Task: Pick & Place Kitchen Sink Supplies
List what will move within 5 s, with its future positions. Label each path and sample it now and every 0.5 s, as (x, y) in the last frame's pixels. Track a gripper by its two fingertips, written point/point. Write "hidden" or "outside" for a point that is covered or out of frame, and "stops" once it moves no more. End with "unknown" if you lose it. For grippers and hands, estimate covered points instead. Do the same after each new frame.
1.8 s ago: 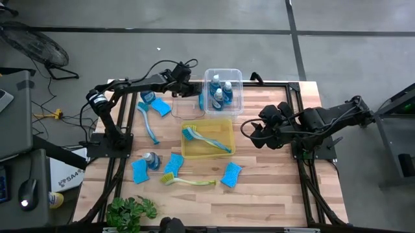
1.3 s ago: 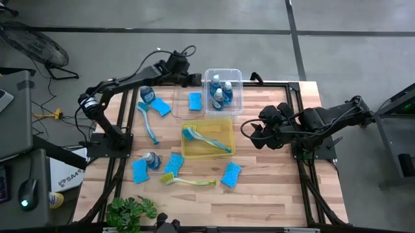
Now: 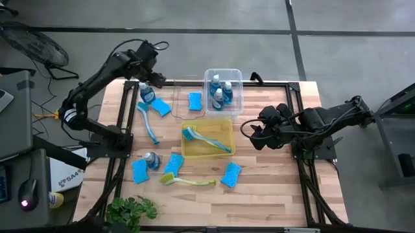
robot's left gripper: (148, 76)/(155, 80) (140, 79)/(149, 84) (140, 80)/(149, 84) (139, 83)/(148, 87) (140, 89)/(147, 93) (143, 92)/(147, 94) (144, 92)/(149, 95) (143, 87)/(152, 93) (148, 84)/(155, 91) (147, 86)/(152, 93) (148, 87)/(151, 92)
robot's right gripper: (252, 125)/(258, 118) (251, 127)/(258, 120) (251, 128)/(257, 121) (250, 128)/(256, 121) (250, 130)/(255, 122) (250, 132)/(255, 124) (250, 132)/(255, 125) (250, 135)/(255, 127) stops

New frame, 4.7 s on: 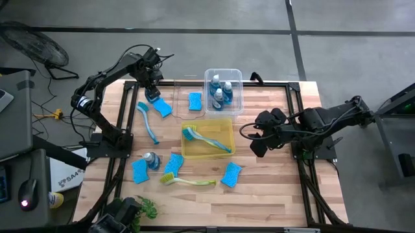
blue dish soap bottle: (152, 93) (151, 93) (150, 94) (150, 91) (155, 87) (174, 88) (204, 99) (211, 98) (218, 97) (218, 100) (219, 103)
robot's left gripper: (148, 87)/(152, 93) (147, 88)/(151, 92) (145, 89)/(148, 94) (145, 84)/(149, 89) (148, 80)/(152, 85) (167, 79)/(170, 86) (198, 92)/(199, 100) (219, 96)/(221, 103) (217, 90)/(219, 97) (212, 93)/(213, 100) (213, 92)/(214, 101)
robot's right gripper: (249, 135)/(254, 128) (248, 135)/(253, 128) (248, 136)/(253, 129) (248, 136)/(253, 129) (248, 133)/(254, 125) (241, 137)/(246, 128) (229, 128)/(232, 119) (239, 116)/(243, 108) (259, 119)/(263, 112) stops

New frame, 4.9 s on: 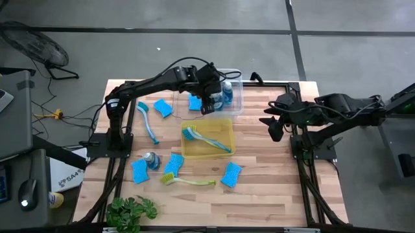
robot's left gripper: (212, 92)/(214, 101) (212, 92)/(214, 101) (200, 93)/(203, 102) (186, 96)/(189, 105) (174, 111)/(178, 119) (172, 126)/(177, 134) (175, 130)/(180, 139) stops
robot's right gripper: (259, 120)/(264, 112) (259, 120)/(263, 112) (259, 120)/(263, 113) (258, 123)/(262, 116) (249, 152)/(252, 145) (249, 169)/(251, 163) (244, 170)/(247, 166) (236, 174)/(241, 172) (228, 171)/(233, 169) stops

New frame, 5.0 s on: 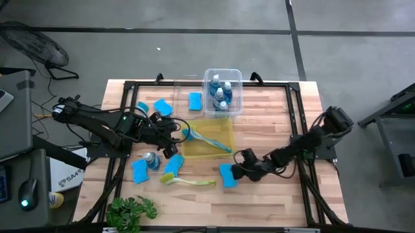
blue sponge: (228, 175) (231, 156) (233, 138) (234, 129) (231, 126) (230, 126) (230, 127) (226, 127) (202, 109) (189, 96) (192, 97)
robot's left gripper: (175, 130)/(180, 139) (188, 130)/(192, 139) (209, 129)/(212, 139) (223, 124)/(227, 133) (224, 117)/(229, 125) (225, 119)/(227, 122) (226, 121)/(226, 121) (222, 120)/(222, 120) (200, 101)/(200, 101) (187, 87)/(187, 87) (190, 83)/(190, 83)
robot's right gripper: (231, 170)/(231, 170) (233, 153)/(233, 153) (239, 132)/(239, 132) (240, 123)/(240, 123) (236, 119)/(236, 119) (235, 119)/(235, 119) (234, 122)/(234, 122) (237, 127)/(240, 120) (244, 128)/(247, 120) stops

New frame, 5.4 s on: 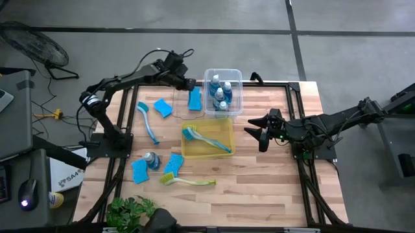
robot's left gripper: (193, 88)/(193, 88) (195, 90)/(195, 90) (192, 90)/(195, 90) (192, 90)/(196, 91) (184, 85)/(189, 86) (161, 91)/(166, 93) (154, 95)/(159, 98) (142, 115)/(152, 117) (141, 120)/(152, 119) (145, 124)/(150, 123) (147, 124)/(148, 123)

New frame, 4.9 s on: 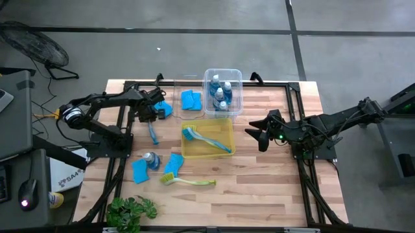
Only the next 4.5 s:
blue dish brush: (150, 122) (150, 119) (151, 116) (154, 99) (156, 75) (152, 57) (153, 49) (169, 67) (188, 93) (196, 115)
robot's left gripper: (147, 124)/(148, 123) (147, 121)/(148, 121) (148, 116)/(150, 115) (155, 100)/(156, 100) (157, 75)/(158, 76) (154, 57)/(155, 57) (156, 46)/(156, 48) (177, 73)/(176, 75) (192, 95)/(192, 97) (197, 116)/(197, 118)

